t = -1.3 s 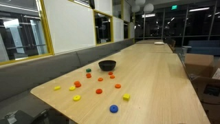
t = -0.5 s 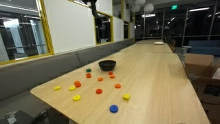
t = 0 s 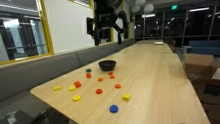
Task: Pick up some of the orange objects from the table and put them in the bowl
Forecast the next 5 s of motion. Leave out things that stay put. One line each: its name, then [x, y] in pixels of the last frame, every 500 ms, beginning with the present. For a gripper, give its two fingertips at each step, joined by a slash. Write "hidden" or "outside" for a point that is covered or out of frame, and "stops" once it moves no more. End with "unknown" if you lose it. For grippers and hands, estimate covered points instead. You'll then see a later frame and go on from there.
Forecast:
orange ring disc: [118, 86] [118, 86] [118, 86] [118, 86] [118, 86] [118, 86] [118, 84] [119, 81] [119, 78] [117, 68] [113, 59]
gripper: [120, 45]/[99, 46] [118, 64]/[103, 60] [118, 72]/[106, 68] [120, 79]/[110, 74] [122, 85]/[113, 79] [122, 89]/[113, 82] [122, 89]/[114, 83] [122, 89]/[117, 85] [122, 85]/[118, 83] [122, 66]/[118, 65] [115, 59]/[111, 58]

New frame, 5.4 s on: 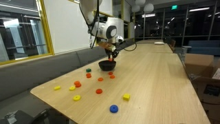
gripper: [113, 61]/[110, 59] [113, 63]/[109, 60] [121, 62]/[113, 60] [124, 68]/[116, 67] [115, 76]/[107, 74] [115, 82]/[107, 78] [115, 80]/[107, 77] [115, 78]/[107, 75] [116, 76]/[107, 74] [116, 77]/[107, 75] [116, 78]/[107, 76]

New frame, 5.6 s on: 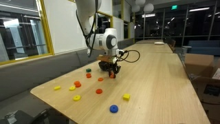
orange ring disc: [112, 76] [113, 70] [110, 64] hidden hidden hidden hidden hidden hidden hidden hidden
gripper: [115, 78]/[111, 76] [116, 71]/[112, 70] [112, 64]/[108, 64] [109, 62]/[105, 62] [112, 62]/[104, 61] [115, 63]/[106, 63] [112, 67]/[103, 67] [113, 69]/[103, 69] [114, 72]/[104, 71] [114, 72]/[105, 72] [116, 73]/[106, 73]

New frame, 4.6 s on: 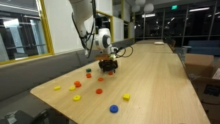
red-orange ring disc: [110, 73] [110, 73] [110, 73] [111, 73] [111, 68] [110, 62] [107, 61] hidden hidden hidden hidden
gripper: [115, 73]/[105, 72] [116, 73]/[106, 73] [116, 74]/[107, 74] [114, 74]/[109, 74] [115, 68]/[110, 68] [113, 62]/[109, 62] [108, 62]/[104, 62] [109, 63]/[101, 63] [106, 64]/[96, 64] [95, 70]/[85, 70] [92, 73]/[82, 73]

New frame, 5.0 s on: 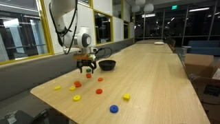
red-orange ring disc: [89, 76] [89, 76] [89, 76] [89, 76] [89, 76] [89, 76] [89, 76] [92, 73] [97, 67] [100, 64] hidden
gripper: [92, 73]/[82, 73] [93, 76]/[83, 76] [93, 75]/[83, 76] [94, 75]/[85, 75] [95, 76]/[85, 76] [94, 77]/[84, 76] [92, 77]/[87, 77] [93, 77]/[89, 76] [100, 69]/[96, 69] [104, 61]/[100, 61] [109, 60]/[105, 60]

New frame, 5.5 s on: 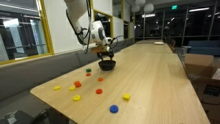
gripper: [112, 61]/[103, 61] [107, 61]/[99, 62] [97, 67]/[88, 66] [93, 72]/[83, 71] [93, 74]/[83, 73] [97, 72]/[87, 72] [94, 74]/[85, 74] [94, 74]/[85, 74] [94, 74]/[85, 74] [93, 75]/[86, 75] [91, 75]/[87, 75]

